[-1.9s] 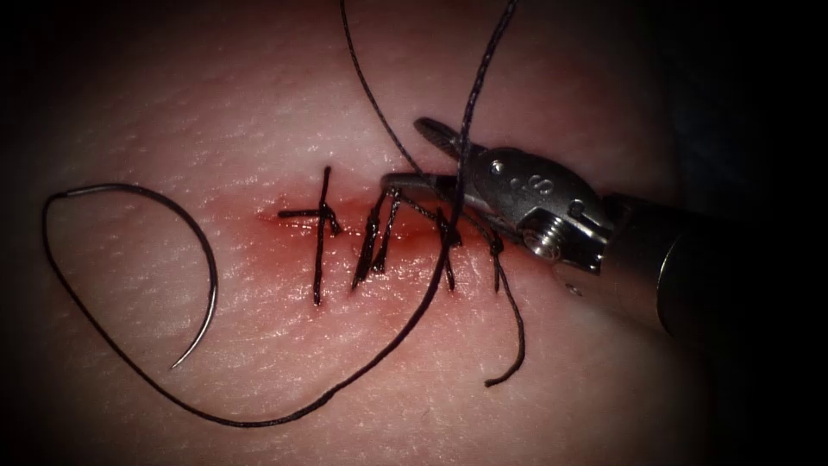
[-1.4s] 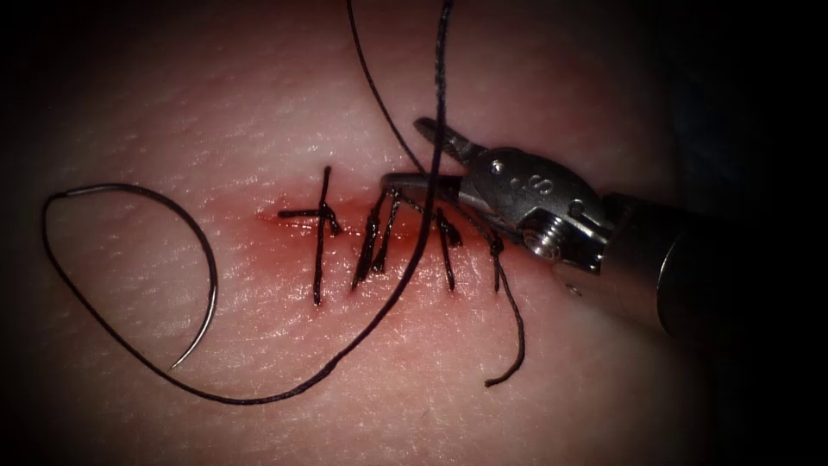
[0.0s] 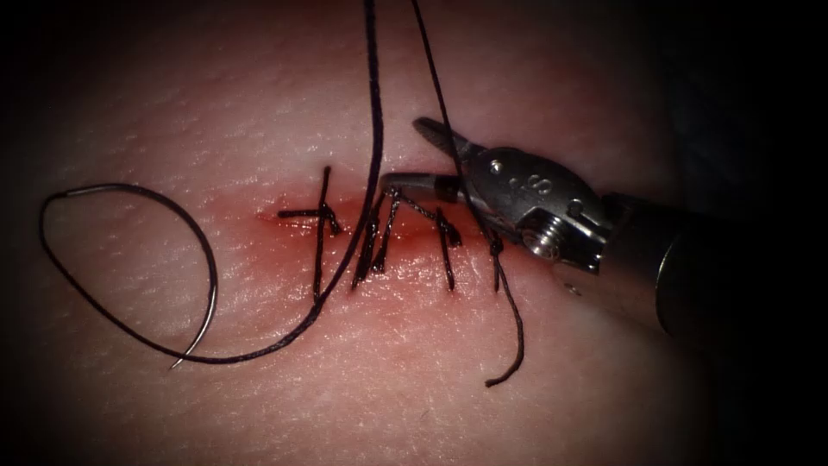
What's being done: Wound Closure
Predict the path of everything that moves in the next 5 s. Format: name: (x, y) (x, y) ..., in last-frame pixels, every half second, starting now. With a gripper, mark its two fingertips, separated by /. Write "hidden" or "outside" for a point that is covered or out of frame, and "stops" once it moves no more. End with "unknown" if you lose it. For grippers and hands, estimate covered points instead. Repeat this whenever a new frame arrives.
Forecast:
black suture thread: (269, 217) (268, 218) (268, 218) (269, 217) (267, 215) (265, 214) (264, 214) (263, 214) (258, 213) (246, 211) (244, 211)
right gripper: (415, 122)/(382, 180) (444, 90)/(407, 152) (479, 81)/(440, 145) (524, 110)/(486, 179) (523, 136)/(484, 213) (460, 141)/(418, 217) (439, 133)/(398, 206) (430, 133)/(390, 205) (420, 141)/(388, 200) (409, 164)/(402, 174) (416, 161)/(408, 172)

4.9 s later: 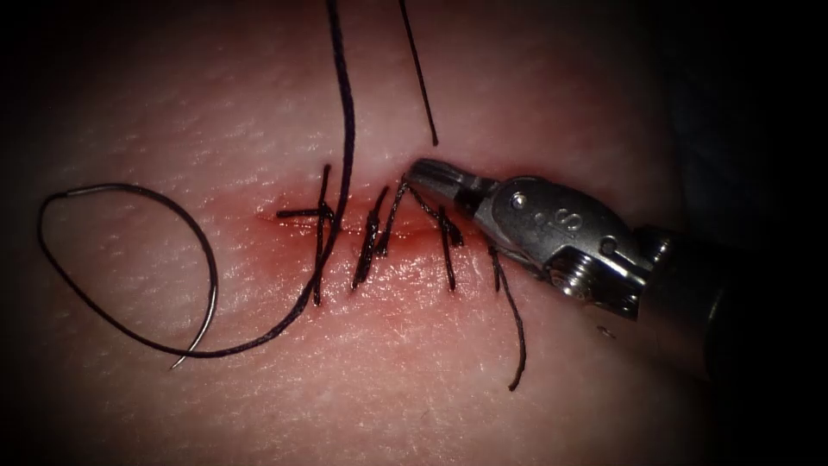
black suture thread: (245, 211) (244, 212) (254, 217) (289, 239) (310, 284) (339, 337) (365, 378) (369, 382) (371, 382) (373, 380) (374, 374)
left gripper: outside outside outside outside outside (752, 150)/(750, 172) (660, 402)/(654, 421) (649, 457)/(644, 464) outside outside outside
right gripper: (415, 163)/(408, 173) (431, 149)/(416, 172) (508, 120)/(468, 187) (630, 131)/(594, 195) (689, 126)/(653, 191) (732, 121)/(696, 187) (743, 117)/(707, 182) (737, 113)/(701, 178) (724, 112)/(687, 178) (703, 110)/(667, 176) (672, 106)/(636, 173)

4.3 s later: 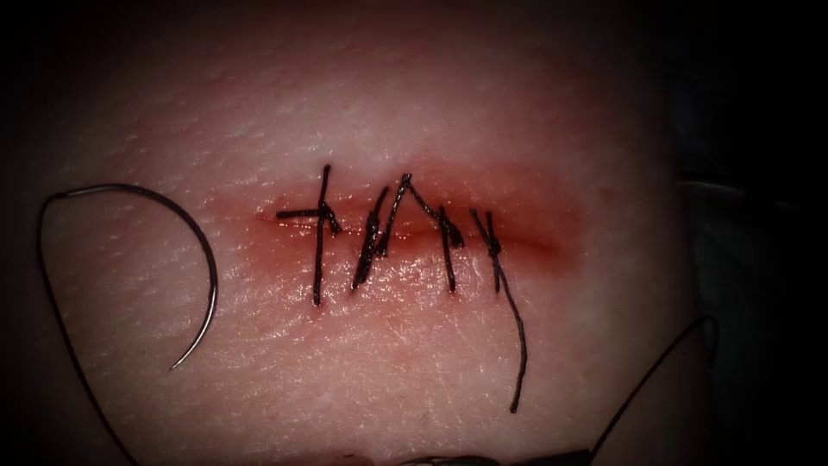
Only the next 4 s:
left gripper: outside outside (392, 265)/(360, 410) (406, 274)/(374, 412) (430, 288)/(397, 415) (454, 301)/(421, 418) (502, 345)/(467, 451) (542, 354)/(509, 452) (550, 338)/(521, 427)
right gripper: (715, 111)/(679, 177) (684, 108)/(648, 174) (653, 104)/(618, 171) (623, 99)/(594, 171) (595, 95)/(574, 173) (566, 90)/(555, 176) (557, 93)/(550, 180) (555, 102)/(549, 189) (556, 107)/(550, 194)

